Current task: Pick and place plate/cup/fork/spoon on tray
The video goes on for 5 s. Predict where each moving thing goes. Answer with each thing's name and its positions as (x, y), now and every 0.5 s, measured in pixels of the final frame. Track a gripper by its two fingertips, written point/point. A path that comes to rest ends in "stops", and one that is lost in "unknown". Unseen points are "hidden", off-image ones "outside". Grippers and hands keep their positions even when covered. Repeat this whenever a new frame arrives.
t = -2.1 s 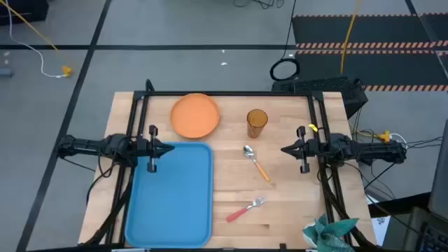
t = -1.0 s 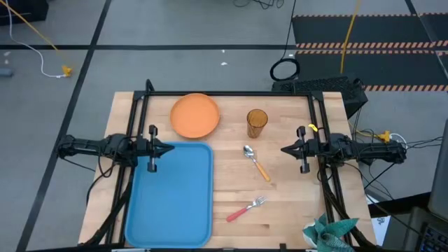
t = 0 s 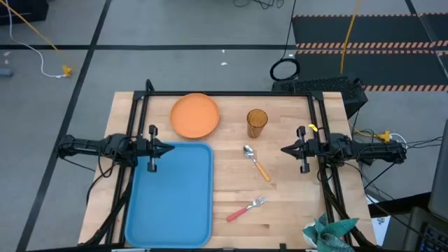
robot's left gripper: (174, 147)/(174, 148) (174, 148)/(174, 148) (174, 148)/(174, 148) (174, 147)/(174, 148) (174, 146)/(174, 146) (171, 137)/(172, 138) (171, 137)/(171, 138) (172, 134)/(172, 135) (178, 136)/(178, 136) (181, 135)/(181, 136) (181, 132)/(181, 133)
robot's right gripper: (281, 151)/(281, 151) (281, 151)/(281, 151) (298, 138)/(298, 138) (296, 117)/(296, 117) (280, 102)/(280, 102) (263, 107)/(263, 107) (258, 117)/(259, 116) (256, 126)/(257, 120) (257, 131)/(258, 124) (257, 131)/(258, 126) (252, 131)/(252, 131)

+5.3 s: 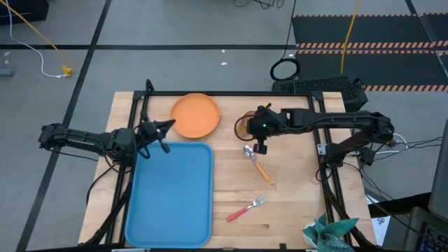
amber plastic cup: (249, 124) (238, 117) (223, 113) (209, 111) (204, 135) hidden hidden (202, 148) (200, 148) (198, 147) (196, 147)
robot's left gripper: (175, 120)/(175, 121) (175, 120)/(176, 121) (176, 123)/(176, 124) (175, 135)/(175, 136) (174, 143)/(174, 144) stops
robot's right gripper: (247, 132)/(247, 131) (240, 126)/(240, 126) (225, 123)/(225, 123) (211, 124)/(211, 123) (205, 145)/(205, 144) (203, 148)/(203, 148) (203, 154)/(203, 153) (203, 155)/(203, 155) (202, 155)/(202, 153) (200, 153)/(201, 148) (201, 153)/(202, 144)

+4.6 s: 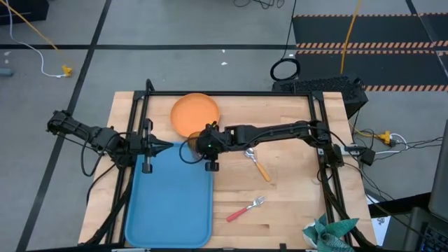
robot's left gripper: (174, 145)/(174, 146) (174, 145)/(174, 145) (173, 142)/(173, 143) (175, 132)/(175, 133) (174, 114)/(174, 115) (170, 119)/(170, 120) (174, 128)/(175, 130) (176, 130)/(177, 136) (176, 128)/(177, 133) (179, 126)/(179, 131) (181, 127)/(181, 132)
robot's right gripper: (200, 153)/(200, 147) (203, 152)/(203, 143) (223, 162)/(223, 153) (242, 168)/(242, 160) (254, 161)/(256, 153) (258, 165)/(260, 157) (256, 163)/(256, 154) stops

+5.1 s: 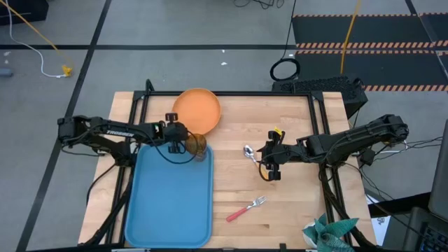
orange plate: (196, 111) (197, 113) (197, 113) (197, 113) (195, 112) (187, 106) (187, 99) (189, 105) (197, 129) (190, 175) (181, 193)
robot's left gripper: (181, 127)/(181, 132) (181, 127)/(181, 132) (181, 127)/(181, 132) (181, 127)/(181, 132) (183, 130)/(183, 131) (183, 128)/(183, 128) (182, 123)/(182, 123) (183, 130)/(183, 131) (184, 159)/(184, 159) (168, 199)/(168, 200) (157, 217)/(157, 217)

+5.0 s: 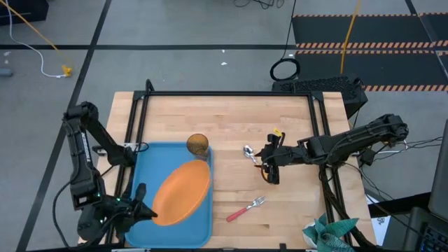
orange plate: (181, 193) (175, 196) (175, 191) (174, 186) (174, 183) (174, 181) stops
robot's left gripper: (157, 217)/(157, 217) (152, 221)/(151, 222) (152, 215)/(152, 215) (155, 204)/(155, 205) (155, 202)/(154, 203) (156, 201)/(155, 202) (158, 199)/(157, 201) (157, 201)/(155, 205) (164, 197)/(163, 201) (176, 198)/(175, 202) (183, 197)/(183, 202)
robot's right gripper: (254, 165)/(255, 156) (249, 164)/(250, 155) (246, 163)/(247, 154) (246, 163)/(247, 154) (246, 163)/(247, 154) (246, 163)/(247, 154) (246, 163)/(247, 154) (244, 172)/(244, 163) (245, 207)/(242, 197) (249, 213)/(245, 205) (249, 212)/(246, 204)

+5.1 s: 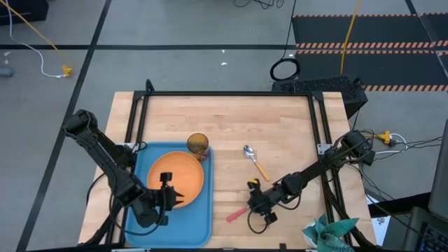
fork with pink handle: (246, 209) (246, 209) (243, 206) (240, 203) (237, 200) (233, 198) (228, 196) stops
robot's left gripper: (184, 196)/(183, 201) (188, 193)/(188, 198) (192, 192)/(192, 197) (205, 191)/(204, 195) (216, 200)/(216, 204) (221, 197)/(220, 206) (224, 193)/(223, 206) (222, 190)/(222, 202) (222, 188)/(222, 200) (222, 189)/(222, 200) (224, 194)/(224, 198)
robot's right gripper: (250, 211)/(247, 204) (249, 209)/(248, 205) (247, 206)/(247, 205) (243, 203)/(243, 202) (238, 200)/(238, 200) (234, 197)/(234, 196) (230, 197)/(230, 197) stops

